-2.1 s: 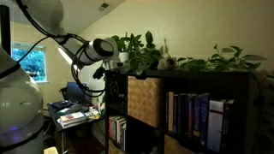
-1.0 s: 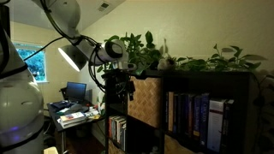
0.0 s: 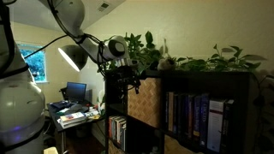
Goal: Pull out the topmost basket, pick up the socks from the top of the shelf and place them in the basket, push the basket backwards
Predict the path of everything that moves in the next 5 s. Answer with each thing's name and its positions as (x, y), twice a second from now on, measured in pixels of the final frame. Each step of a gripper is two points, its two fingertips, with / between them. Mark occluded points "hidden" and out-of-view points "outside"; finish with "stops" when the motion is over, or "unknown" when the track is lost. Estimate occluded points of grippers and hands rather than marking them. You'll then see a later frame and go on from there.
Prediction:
woven basket: (144, 101) (144, 101) (144, 101) (144, 101) (144, 101) (144, 101) (143, 102) (141, 102) (139, 103) stops
gripper: (138, 94)/(126, 95) (142, 83)/(130, 86) (143, 79)/(132, 83) (144, 79)/(133, 83) (144, 81)/(133, 85) (143, 81)/(132, 85) (142, 81)/(131, 86) (137, 81)/(125, 86) (134, 82)/(122, 86) (137, 78)/(125, 83) (143, 70)/(132, 75)

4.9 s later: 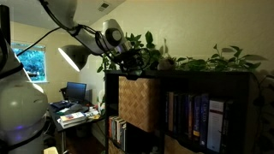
dark socks: (154, 66) (154, 66) (154, 66) (154, 66) (154, 66) (154, 66) (155, 66) (154, 66) (150, 64) (143, 67) (139, 73)
gripper: (142, 71)/(131, 76) (151, 64)/(140, 70) (159, 63)/(148, 68) (161, 62)/(151, 66) (162, 64)/(152, 68) (159, 67)/(153, 69) (157, 68)/(155, 69) (156, 67)/(154, 67) (152, 64)/(150, 65) (145, 70)/(144, 71) (143, 76)/(141, 77)

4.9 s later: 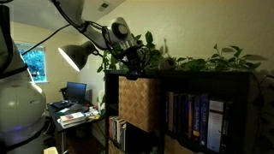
beige rolled socks: (167, 64) (167, 64) (167, 64) (167, 64) (167, 64) (167, 64) (168, 64) (167, 64) (161, 65) (155, 67) (147, 70)
gripper: (143, 76)/(141, 76) (146, 74)/(138, 76) (150, 66)/(139, 70) (159, 62)/(147, 68) (167, 56)/(156, 65) (172, 59)/(161, 67) (172, 62)/(164, 68) (170, 63)/(166, 66) (164, 62)/(161, 65) (157, 65)/(153, 68) (148, 71)/(145, 73)

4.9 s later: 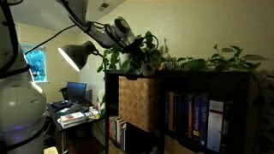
gripper: (150, 70)/(146, 72) (144, 74)/(140, 76) (143, 77)/(136, 80) (145, 71)/(134, 77) (148, 67)/(136, 72) (157, 62)/(146, 68) (161, 63)/(151, 67) (166, 63)/(155, 66) (171, 62)/(161, 66) (174, 66)/(163, 69) (172, 68)/(166, 69)

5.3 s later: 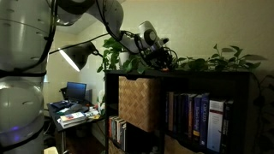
striped socks with orange trim: (168, 66) (167, 66) (160, 65) (147, 68) (139, 74) (135, 78) stops
gripper: (171, 69)/(168, 69) (170, 69)/(169, 69) (163, 68)/(162, 69) (150, 70)/(149, 70) (141, 77)/(140, 78) (137, 81)/(136, 81) (132, 83)/(130, 83) (137, 80)/(130, 81) (138, 73)/(127, 75) (137, 72)/(126, 73) (133, 72)/(123, 73)

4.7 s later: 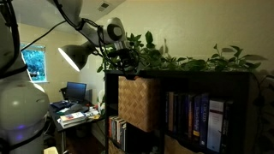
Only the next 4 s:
gripper: (136, 72)/(125, 74) (132, 72)/(122, 73) (127, 80)/(123, 80) (128, 85)/(128, 85) (132, 86)/(132, 86) (136, 86)/(135, 86) (139, 86)/(138, 86) (139, 88)/(137, 87) (135, 87)/(128, 87)

